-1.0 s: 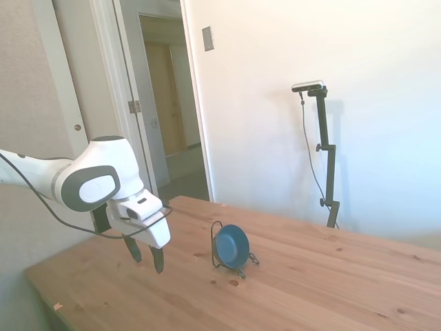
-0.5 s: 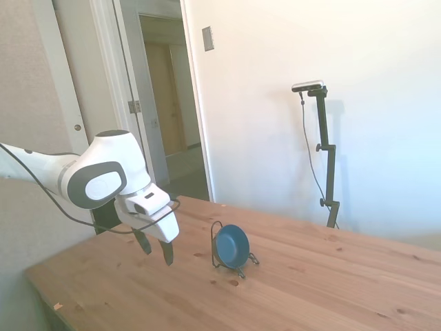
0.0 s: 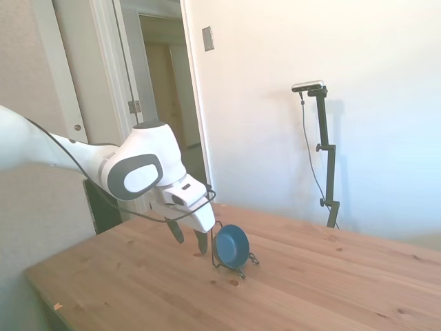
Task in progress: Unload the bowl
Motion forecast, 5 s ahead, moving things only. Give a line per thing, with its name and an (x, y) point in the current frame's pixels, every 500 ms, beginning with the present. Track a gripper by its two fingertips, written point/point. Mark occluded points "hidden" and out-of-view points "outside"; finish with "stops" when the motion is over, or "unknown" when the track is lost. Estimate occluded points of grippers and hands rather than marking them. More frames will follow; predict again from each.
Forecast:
blue bowl: (231, 246) (231, 246) (231, 246) (231, 246) (231, 246) (231, 246) (232, 247) (229, 243) (207, 243) (180, 262) (178, 285)
gripper: (204, 251)/(183, 241) (227, 246)/(203, 237) (230, 243)/(204, 236) (231, 250)/(205, 243) (228, 244)/(202, 239) (223, 244)/(204, 241) (218, 242)/(209, 240) (212, 240)/(212, 240) (195, 232)/(195, 232) (149, 258)/(149, 258) (153, 286)/(153, 286)

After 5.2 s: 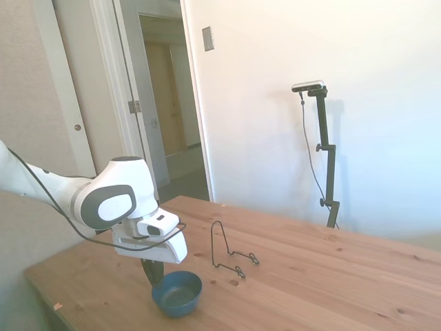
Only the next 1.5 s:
gripper: (158, 286)/(158, 286) (168, 284)/(161, 282) (174, 276)/(159, 271) unknown

